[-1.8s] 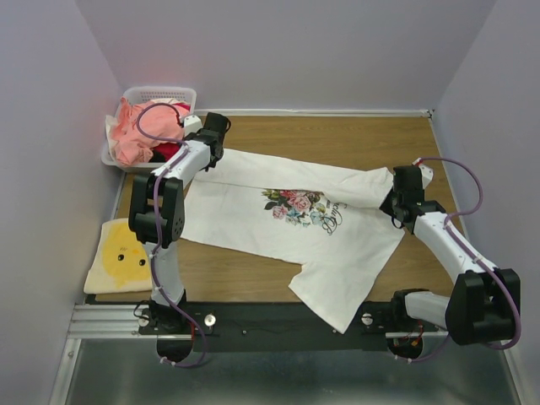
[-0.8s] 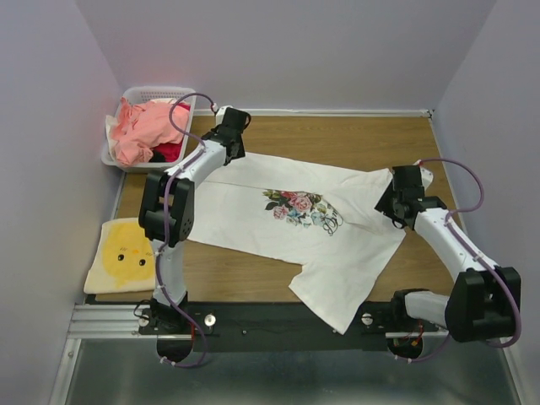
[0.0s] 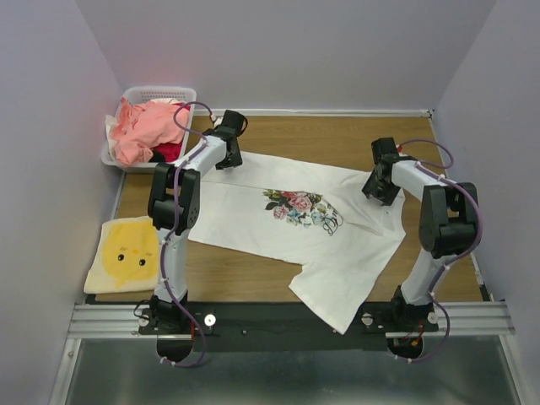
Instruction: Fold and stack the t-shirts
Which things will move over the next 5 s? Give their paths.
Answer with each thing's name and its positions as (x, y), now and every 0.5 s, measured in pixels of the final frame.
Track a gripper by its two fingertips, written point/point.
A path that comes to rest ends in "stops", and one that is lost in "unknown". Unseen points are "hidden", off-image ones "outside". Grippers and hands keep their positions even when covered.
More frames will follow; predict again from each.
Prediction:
white t-shirt with floral print: (302, 224) (304, 213) (311, 203) stops
robot's left gripper: (223, 168)/(233, 166) (220, 174)/(229, 172) (220, 165)/(228, 163) (225, 144)/(233, 142) (264, 150)/(271, 149) (273, 152)/(280, 152) (273, 152)/(280, 152) (277, 153)/(282, 153) stops
robot's right gripper: (370, 197)/(382, 204) (370, 180)/(383, 185) (371, 160)/(383, 164) (378, 153)/(391, 158) (364, 185)/(377, 191) (358, 178)/(369, 184) (363, 175)/(363, 175) (365, 163)/(365, 163) (358, 152)/(361, 153) (358, 140)/(365, 143) (354, 155)/(363, 159)

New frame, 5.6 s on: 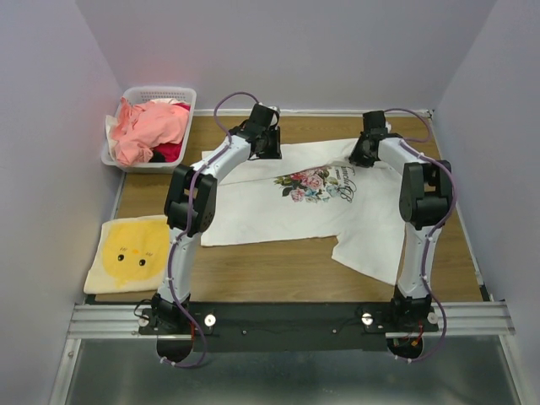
robot's left gripper: (276, 157)/(281, 157) (275, 160)/(280, 160) (274, 161)/(279, 161) (273, 161)/(277, 161) (272, 161)/(277, 161) (271, 161)/(276, 161) (269, 158)/(274, 158) (247, 176)/(251, 176) (225, 215)/(230, 214) (213, 235)/(221, 232) (204, 239)/(215, 234)
robot's right gripper: (351, 162)/(356, 164) (348, 156)/(353, 158) (345, 155)/(348, 157) (346, 155)/(346, 155) (349, 154)/(349, 154) (350, 170)/(350, 170) (344, 184)/(355, 191) (365, 182)/(378, 189) (373, 206)/(386, 212) (374, 215)/(387, 222) (373, 216)/(386, 222)

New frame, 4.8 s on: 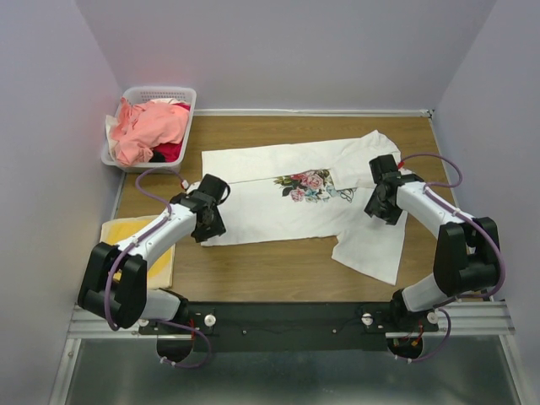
white t-shirt with floral print: (313, 201) (313, 201) (313, 201) (314, 199) (314, 195) (314, 194) (311, 193) stops
robot's left gripper: (207, 238)/(218, 234) (196, 249)/(214, 239) (208, 242)/(208, 242) (205, 215)/(205, 215) (198, 205)/(198, 205) (199, 200)/(199, 200) (193, 189)/(193, 189) stops
robot's right gripper: (374, 216)/(387, 222) (373, 216)/(386, 222) (374, 216)/(386, 222) (379, 223)/(392, 229) (380, 247)/(393, 254) (377, 265)/(387, 270) (372, 272)/(382, 277) (371, 272)/(371, 272) (360, 258)/(366, 261) (357, 253)/(366, 257) (357, 257)/(358, 257)

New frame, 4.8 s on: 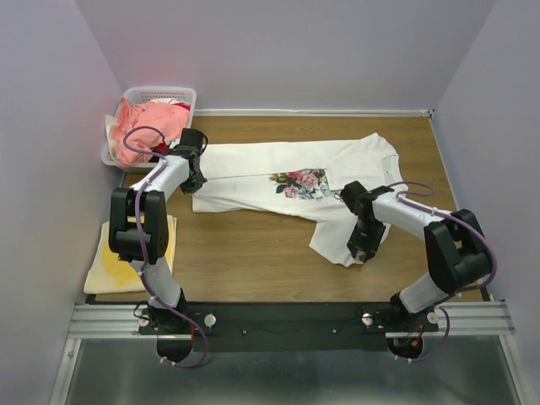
white t-shirt with floral print: (310, 191) (309, 190) (307, 188) (304, 185) (302, 185) (302, 182) (303, 178) (302, 176) (302, 173) stops
robot's left gripper: (193, 191)/(193, 191) (191, 191)/(191, 191) (191, 193)/(191, 193) (201, 201)/(201, 201) (203, 218)/(203, 218) (195, 208)/(195, 208) (193, 199)/(193, 199) (197, 186)/(197, 186) (194, 175)/(194, 175) (189, 159)/(195, 156) (187, 164)/(196, 161)
robot's right gripper: (356, 256)/(364, 260) (357, 257)/(357, 257) (365, 231)/(365, 231) (373, 213)/(373, 213) (383, 207)/(383, 207) (401, 198)/(401, 198) (407, 185)/(407, 185) (396, 171)/(396, 171) (391, 163)/(391, 163) (380, 154)/(386, 157) (374, 153)/(388, 160)

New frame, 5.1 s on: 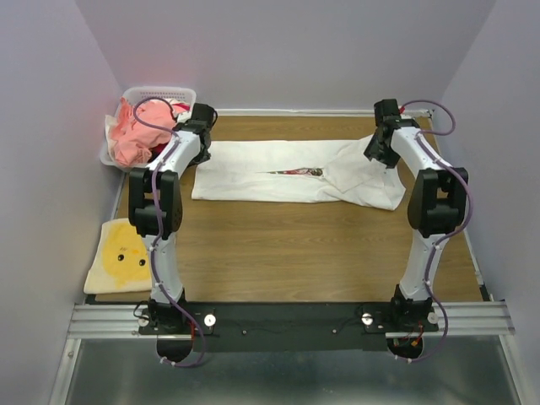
robot's left gripper: (188, 166)/(197, 163) (207, 186)/(215, 184) (204, 194)/(212, 192) (198, 195)/(206, 193) (193, 198)/(199, 196) (213, 172)/(219, 171) (233, 171)/(238, 171) stops
robot's right gripper: (373, 160)/(386, 166) (368, 187)/(380, 193) (367, 194)/(379, 200) (376, 196)/(388, 202) (381, 194)/(393, 199) (380, 172)/(392, 179) (371, 164)/(376, 167) (372, 166)/(374, 167) (374, 165)/(374, 165) (368, 143)/(368, 143) (355, 143)/(361, 147)

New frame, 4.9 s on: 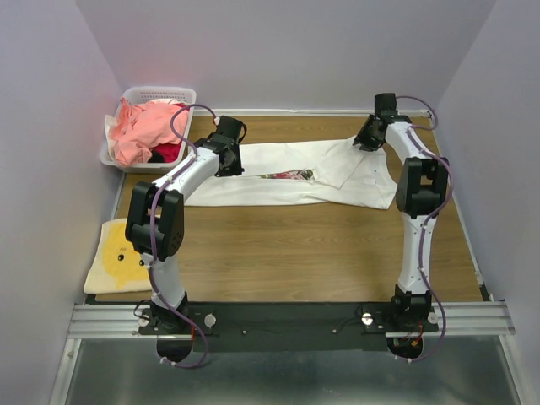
robot's left gripper: (233, 174)/(237, 174) (233, 175)/(237, 174) (232, 175)/(238, 174) (230, 175)/(237, 174) (230, 175)/(237, 174) (230, 177)/(237, 176) (230, 177)/(237, 176) (230, 176)/(236, 176) (230, 174)/(236, 174) (223, 174)/(229, 173) (213, 197)/(220, 197)
robot's right gripper: (354, 145)/(359, 148) (359, 143)/(366, 148) (337, 179)/(344, 183) (334, 179)/(340, 182) (336, 183)/(342, 186) (337, 189)/(341, 191) (335, 175)/(335, 175) (322, 158)/(322, 158) (321, 149)/(332, 153) (337, 168)/(350, 174) (341, 175)/(354, 180)

